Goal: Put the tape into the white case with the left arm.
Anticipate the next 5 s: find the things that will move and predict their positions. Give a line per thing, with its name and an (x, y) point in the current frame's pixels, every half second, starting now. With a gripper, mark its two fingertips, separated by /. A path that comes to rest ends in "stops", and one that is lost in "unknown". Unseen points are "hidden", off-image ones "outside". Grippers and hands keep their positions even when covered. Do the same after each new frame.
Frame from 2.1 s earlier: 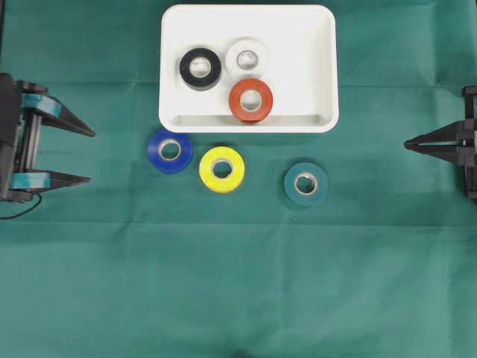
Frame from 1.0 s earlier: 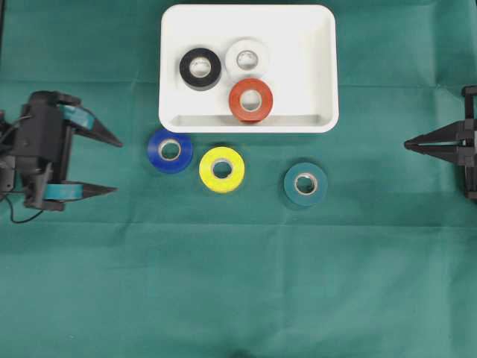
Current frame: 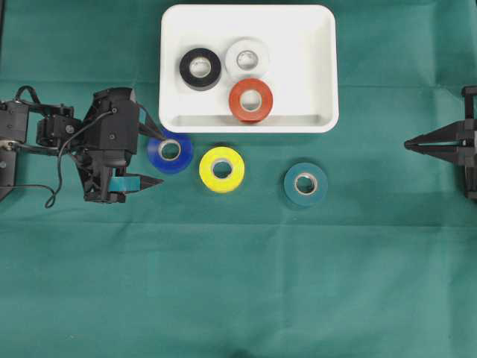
blue tape roll: (170, 151) (170, 151) (170, 151) (170, 151) (170, 152) (163, 169) (163, 168) (181, 130) (197, 93) (205, 87) (203, 90)
robot's left gripper: (165, 136)/(161, 184) (171, 144)/(168, 189) (176, 148)/(172, 192) (177, 154)/(174, 189) (174, 165)/(173, 177) (165, 180)/(163, 193) (163, 182)/(161, 194) (183, 143)/(182, 156) (202, 101)/(202, 114) (208, 95)/(208, 107) (206, 85)/(206, 118)

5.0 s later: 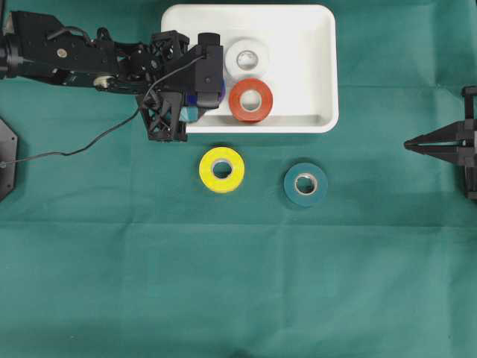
blue tape roll: (203, 89) (203, 99) stops
robot's left gripper: (207, 88)/(206, 115) (205, 78)/(204, 126) (182, 74)/(182, 124) (139, 80)/(139, 132) (101, 92)/(102, 145) (81, 91)/(82, 146) (82, 113)/(78, 167) (81, 139)/(70, 194) (104, 142)/(93, 196) (154, 151)/(145, 204) (202, 160)/(194, 211)

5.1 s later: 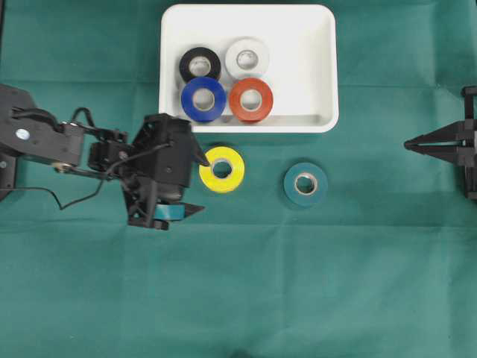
yellow tape roll: (221, 169) (221, 169) (221, 169) (221, 169) (217, 168) (211, 164) (222, 154) (253, 105) (276, 67) (294, 59) (293, 72)
robot's left gripper: (211, 162)/(203, 213) (219, 164)/(214, 211) (226, 167)/(220, 213) (225, 166)/(220, 209) (223, 180)/(222, 192) (215, 175)/(213, 188) (218, 168)/(216, 181) (258, 117)/(257, 130) (279, 73)/(279, 86) (301, 64)/(301, 77) (298, 51)/(299, 94)

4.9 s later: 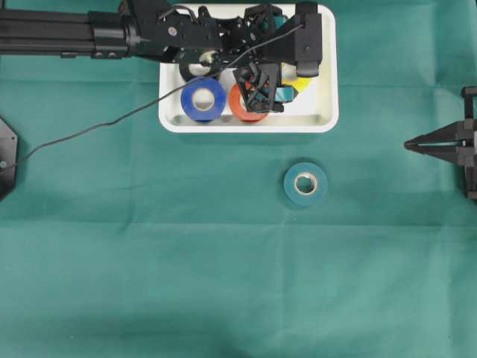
robot's left gripper: (299, 49)/(300, 94) (278, 54)/(279, 98) (221, 75)/(220, 121) (175, 99)/(173, 146) (145, 113)/(141, 160) (141, 123)/(136, 171) (125, 152)/(116, 200) (122, 161)/(111, 209) (164, 166)/(154, 213) (213, 173)/(205, 220) (262, 181)/(254, 228)

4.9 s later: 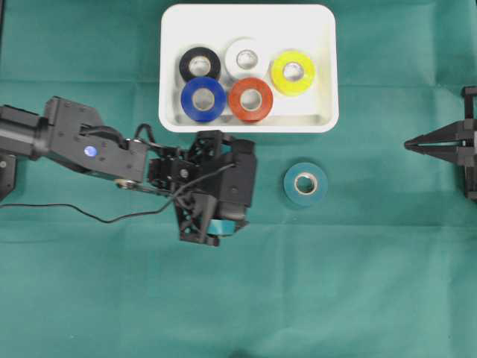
teal tape roll: (306, 183) (306, 183) (306, 183) (306, 183) (305, 184) (304, 183) (301, 178) (301, 158) (303, 129) (304, 101) (304, 98)
robot's left gripper: (255, 180)/(247, 226) (297, 187)/(290, 233) (307, 182)/(302, 227) (308, 185)/(304, 228) (311, 189)/(308, 220) (308, 193)/(306, 205) (309, 187)/(308, 200) (306, 158)/(305, 172) (308, 116)/(308, 129) (308, 104)/(308, 117) (306, 90)/(307, 133)

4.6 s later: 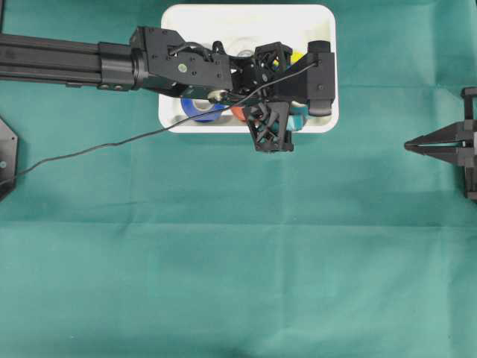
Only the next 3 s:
robot's left gripper: (308, 100)/(309, 121) (304, 90)/(305, 133) (271, 98)/(270, 144) (226, 111)/(224, 159) (189, 114)/(187, 163) (158, 121)/(154, 170) (144, 120)/(141, 169)

